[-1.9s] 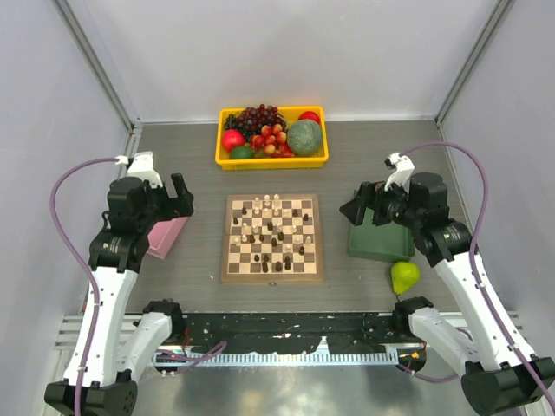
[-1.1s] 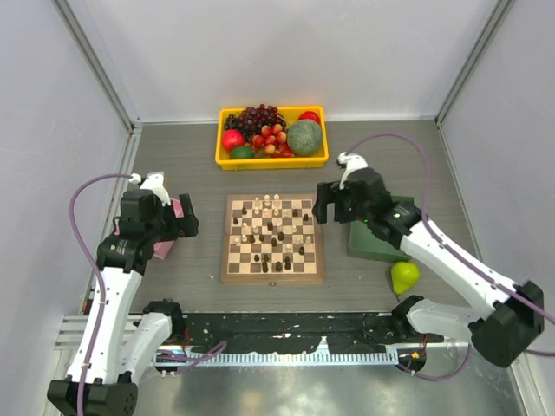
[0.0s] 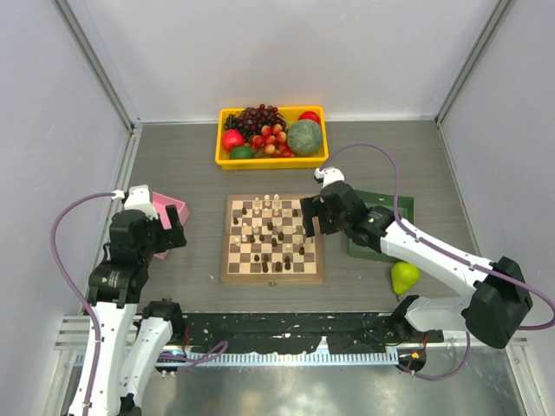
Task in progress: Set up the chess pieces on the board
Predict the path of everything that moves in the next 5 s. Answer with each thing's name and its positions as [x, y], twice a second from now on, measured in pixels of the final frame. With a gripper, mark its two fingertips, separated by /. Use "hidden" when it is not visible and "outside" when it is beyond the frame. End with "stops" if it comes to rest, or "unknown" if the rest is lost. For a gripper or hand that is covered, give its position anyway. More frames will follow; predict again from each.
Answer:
robot's left gripper: [147, 232]/[181, 226] [138, 216]/[174, 213] [149, 231]/[183, 228] stops
robot's right gripper: [305, 224]/[332, 216] [303, 221]/[332, 213] [304, 216]/[326, 209] [301, 224]/[316, 219] [302, 227]/[318, 222] [294, 219]/[310, 214] [290, 210]/[305, 207] [279, 229]/[291, 224] stops

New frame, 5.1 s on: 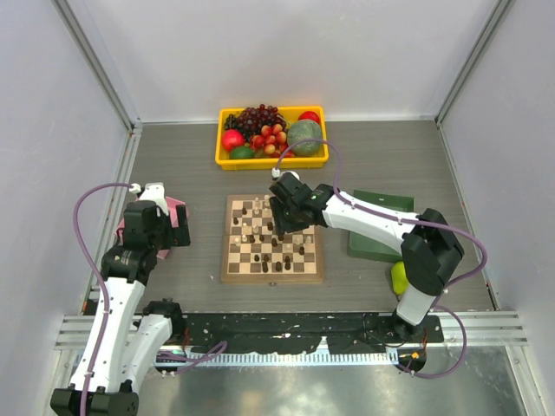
dark chess knight: [281, 236] [281, 236] [281, 236] [281, 236] hidden hidden [301, 266] stops
robot's right gripper: [277, 231]/[290, 228] [277, 234]/[287, 232] [277, 235]/[285, 233] [280, 233]/[286, 231] [300, 243]/[306, 241] [300, 261]/[306, 259] [298, 262]/[303, 260] [297, 263]/[303, 261] [296, 265]/[302, 262] [292, 258]/[307, 253] [279, 232]/[296, 227]

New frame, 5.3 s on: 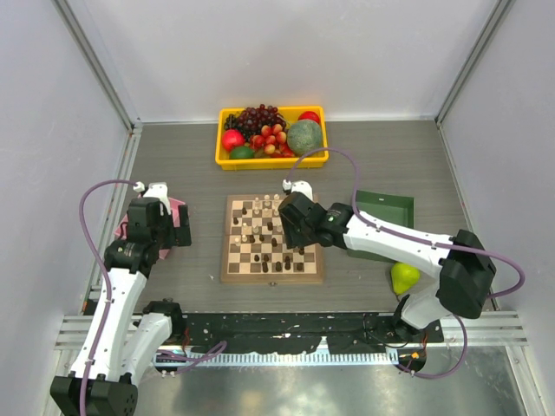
dark chess rook: [302, 250] [302, 250] [302, 250] [302, 250] [302, 250] hidden [310, 265] stops
robot's right gripper: [288, 240]/[302, 237] [295, 245]/[306, 242] [295, 247]/[304, 245] [296, 248]/[305, 246] [302, 250]/[306, 249] [308, 258]/[313, 257] [307, 262]/[312, 261] [308, 264]/[313, 263] [301, 256]/[314, 252] [270, 226]/[285, 221] [250, 221]/[262, 216]

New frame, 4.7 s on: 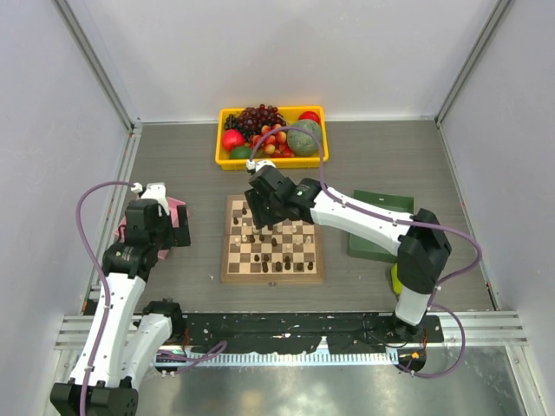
robot's right gripper: [255, 222]/[269, 217] [254, 218]/[266, 214] [261, 220]/[273, 215] [263, 223]/[275, 218] [263, 225]/[275, 220] [268, 234]/[278, 230] [268, 239]/[277, 234] [270, 240]/[276, 237] [273, 240]/[276, 238] [267, 231]/[270, 229] [247, 255]/[251, 253]

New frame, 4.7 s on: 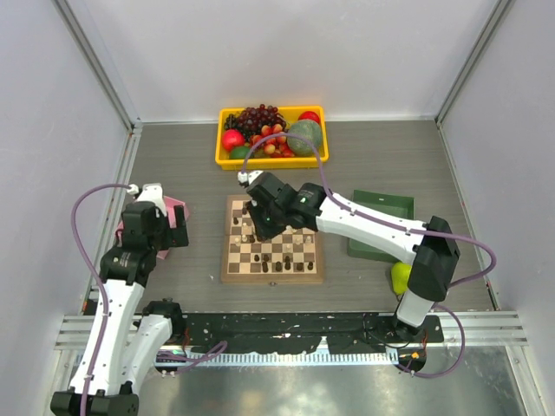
robot's right gripper: [258, 235]/[262, 233] [247, 265]/[251, 262] [251, 265]/[254, 262] [252, 264]/[255, 262] [251, 266]/[256, 262] [248, 261]/[258, 252] [260, 231]/[272, 224] [262, 224]/[273, 218] [264, 221]/[273, 216] [265, 224]/[274, 219] [265, 225]/[274, 221]

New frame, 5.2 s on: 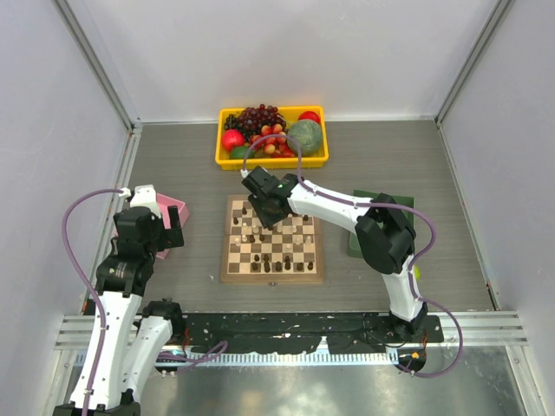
dark chess knight: [270, 226] [270, 226] hidden hidden hidden [245, 267] stops
robot's left gripper: [142, 233]/[176, 228] [142, 233]/[176, 228] [137, 233]/[172, 227] [130, 233]/[165, 226] stops
robot's right gripper: [266, 225]/[273, 221] [268, 225]/[272, 222] [256, 221]/[261, 218] [234, 258]/[238, 254] [236, 261]/[240, 257] [242, 266]/[246, 262] [241, 266]/[245, 262] [236, 266]/[245, 258] [243, 224]/[256, 217] [247, 220]/[259, 214] [248, 232]/[258, 227]

